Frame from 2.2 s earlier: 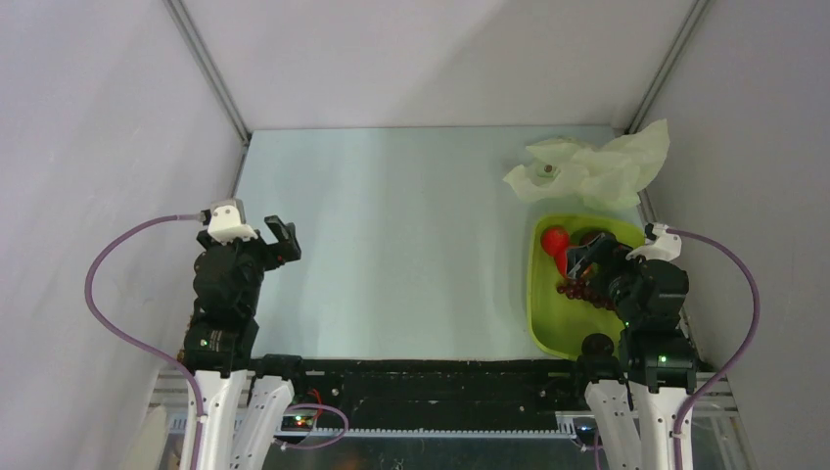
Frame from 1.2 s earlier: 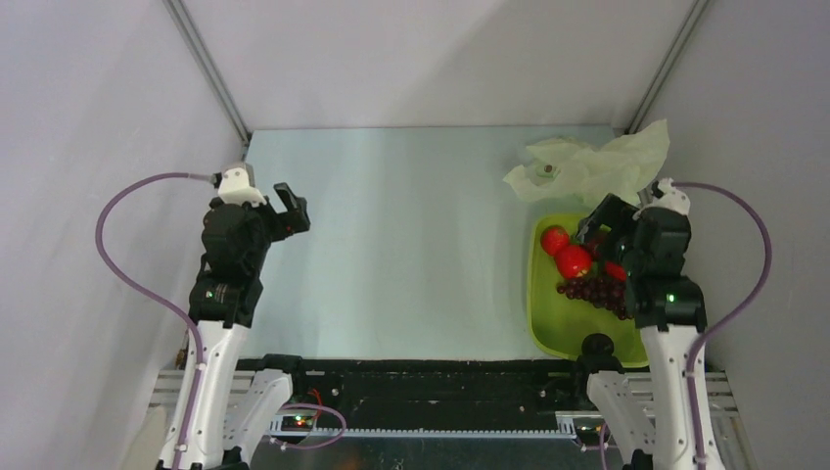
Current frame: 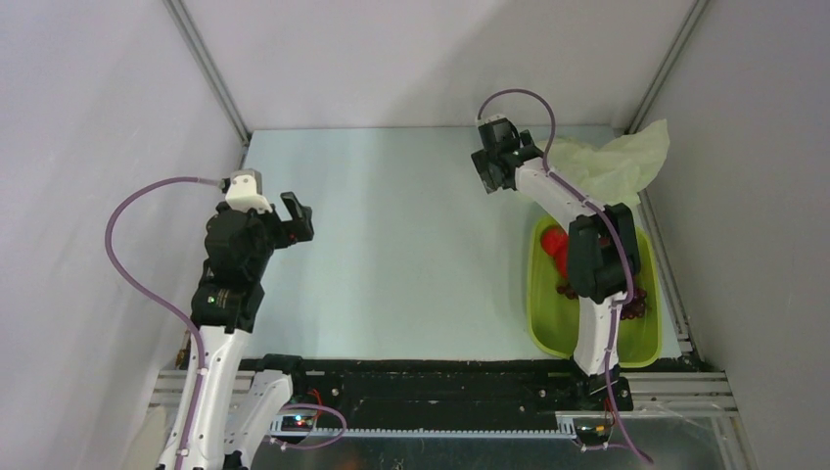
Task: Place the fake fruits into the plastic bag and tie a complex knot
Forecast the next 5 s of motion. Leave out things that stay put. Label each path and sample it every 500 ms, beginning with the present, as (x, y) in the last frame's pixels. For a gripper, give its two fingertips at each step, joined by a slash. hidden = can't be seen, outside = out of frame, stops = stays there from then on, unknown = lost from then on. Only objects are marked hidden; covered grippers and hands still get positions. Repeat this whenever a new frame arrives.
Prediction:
pale green plastic bag: (594, 169) (594, 170) (524, 190) (455, 221) (438, 270) (450, 284) (450, 284) (450, 284) (451, 284) (455, 283) (455, 272)
robot's left gripper: (267, 214)/(308, 208) (270, 214)/(310, 209) (270, 214)/(310, 209) (277, 213)/(316, 210) (318, 210)/(352, 218) (360, 267)/(388, 277) (389, 322)/(413, 333) (400, 325)/(421, 337) (405, 332)/(421, 343) (424, 328)/(424, 328) (433, 290)/(433, 290)
robot's right gripper: (501, 181)/(534, 167) (516, 188)/(528, 181) (482, 162)/(482, 162) (428, 272)/(428, 272) (460, 332)/(486, 303) (496, 309)/(533, 299) (492, 316)/(533, 311) (496, 317)/(536, 314) (494, 318)/(534, 315) (487, 326)/(525, 320) (505, 288)/(546, 290)

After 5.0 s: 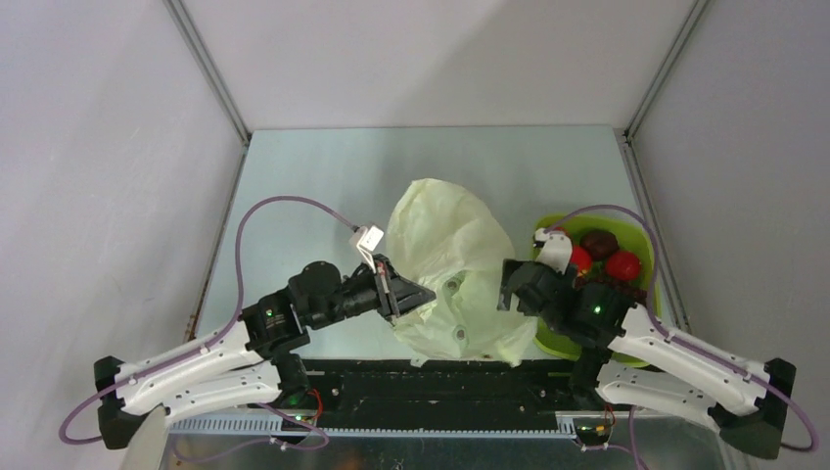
pale green plastic bag: (456, 274) (447, 265) (436, 267) (411, 268) (409, 264) (414, 267) (417, 271) (412, 270) stops
robot's left gripper: (434, 293)/(434, 293) (428, 258)/(428, 258) (433, 245)/(433, 245) (402, 227)/(402, 227) (409, 228)/(409, 228) (400, 238)/(400, 238) (392, 230)/(392, 230) (379, 219)/(379, 219) stops
robot's right gripper: (502, 291)/(543, 293) (492, 280)/(525, 271) (442, 273)/(471, 261) (432, 273)/(463, 262) (432, 276)/(465, 262) (424, 288)/(451, 268) (462, 250)/(498, 239) (550, 236)/(590, 248) (554, 255)/(592, 268) stops

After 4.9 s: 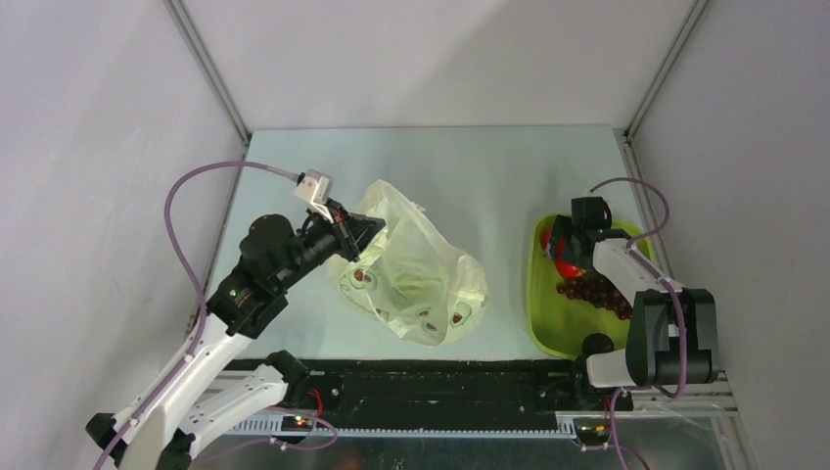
red fake apple: (573, 261) (573, 261) (558, 250) (493, 247) (449, 261) (421, 275) (422, 290) (423, 299) stops
robot's right gripper: (554, 256)/(590, 266) (559, 255)/(590, 264) (541, 241)/(574, 250) (474, 245)/(506, 239) (406, 253)/(440, 236) (408, 276)/(440, 263) (413, 280)/(449, 268) (409, 283)/(445, 268) (436, 262)/(476, 243) (518, 235)/(562, 236) (546, 243)/(580, 255)

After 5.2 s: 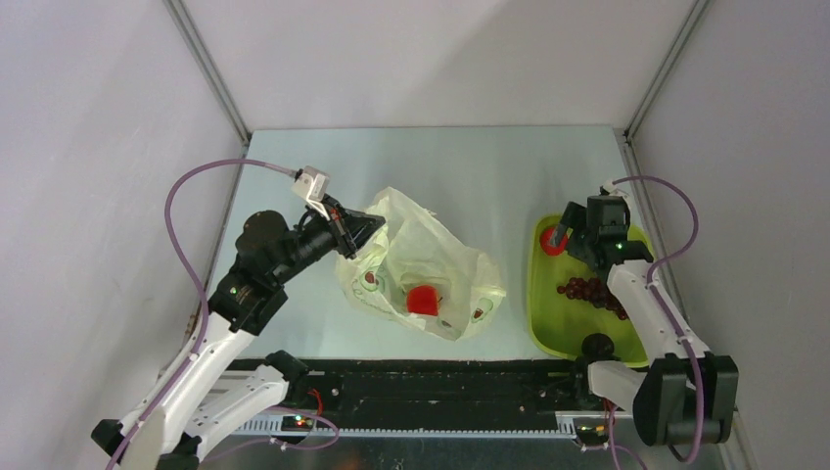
small red fake fruit: (554, 240) (554, 240) (556, 240) (559, 239) (563, 235) (522, 241) (467, 251) (426, 272) hidden (451, 316) (451, 317)
robot's right gripper: (554, 238)/(586, 252) (545, 238)/(575, 250) (546, 242)/(572, 252) (549, 239)/(571, 246) (551, 238)/(573, 245) (539, 227)/(563, 231) (462, 256)/(484, 248) (413, 280)/(437, 268) (442, 294)/(466, 284) (439, 298)/(474, 284) (434, 297)/(471, 282)

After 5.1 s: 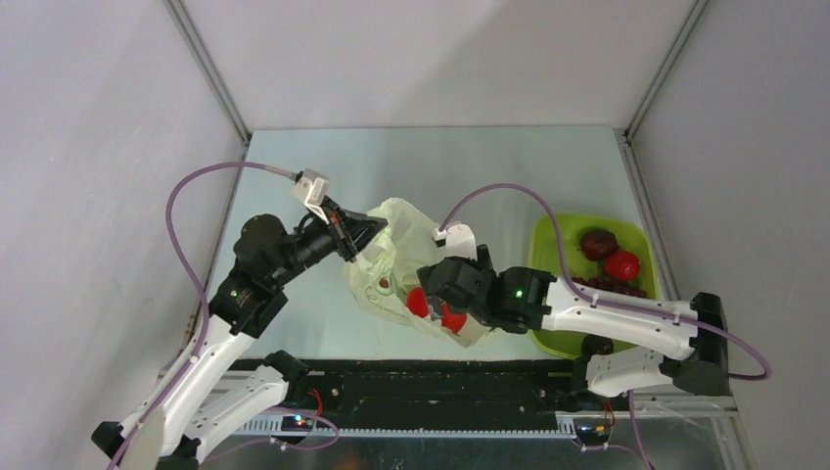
bunch of dark red grapes: (599, 293) hidden (599, 293) (599, 293) (598, 293) (591, 287) (576, 274) (554, 251) (513, 244) (444, 278) (421, 284)
robot's left gripper: (385, 219)/(385, 219) (379, 216)/(379, 216) (378, 216)/(378, 216) (375, 217)/(375, 217) (378, 219)/(378, 219) (379, 220)/(379, 220) (377, 222)/(377, 222) (366, 220)/(366, 220) (371, 213)/(371, 213) (370, 221)/(370, 221) (370, 222)/(370, 222)
robot's right gripper: (432, 296)/(470, 280) (454, 231)/(498, 224) (550, 247)/(588, 265) (593, 280)/(620, 314) (597, 283)/(618, 315) (578, 277)/(596, 297) (572, 276)/(572, 276) (552, 260)/(552, 260) (509, 244)/(509, 244) (440, 298)/(440, 297) (415, 296)/(415, 295)

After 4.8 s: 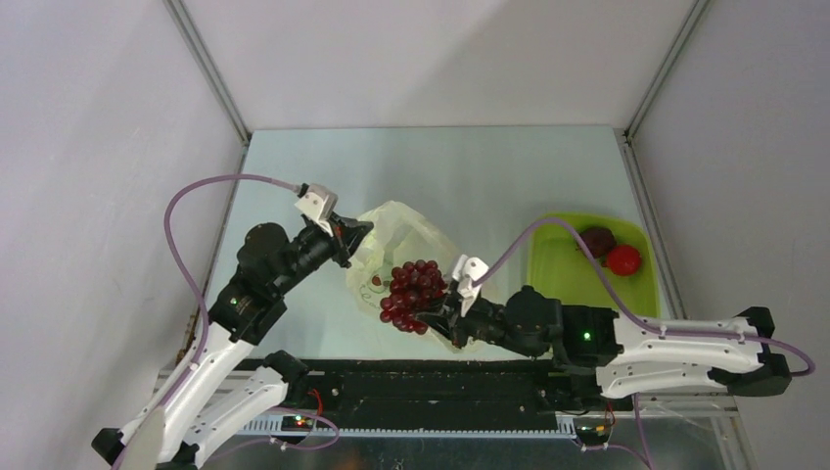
small red fake fruit: hidden (449, 319) (450, 317) (450, 315) (449, 314) (449, 313) (449, 313) (449, 313) (449, 313) (447, 313) (472, 328)
bunch of dark red grapes: (414, 295) (429, 274) (439, 272) (420, 276) (405, 277) (398, 274) (394, 273) (394, 273) (394, 273) (393, 274) hidden
robot's left gripper: (371, 222)/(371, 222) (370, 223)/(370, 223) (373, 226)/(373, 226) (372, 228)/(372, 228) (370, 227)/(370, 227) (360, 223)/(360, 223) (349, 220)/(349, 220) (348, 221)/(348, 221) (348, 221)/(348, 221) (353, 223)/(353, 223) (339, 197)/(339, 197)
robot's right gripper: (415, 307)/(416, 307) (431, 283)/(431, 282) (439, 282)/(439, 281) (402, 284)/(402, 284) (386, 290)/(412, 275) (395, 287)/(423, 264) (468, 257)/(502, 240) (496, 302)/(520, 285) (489, 313)/(503, 301) (479, 308)/(484, 303) (523, 223)/(523, 223)

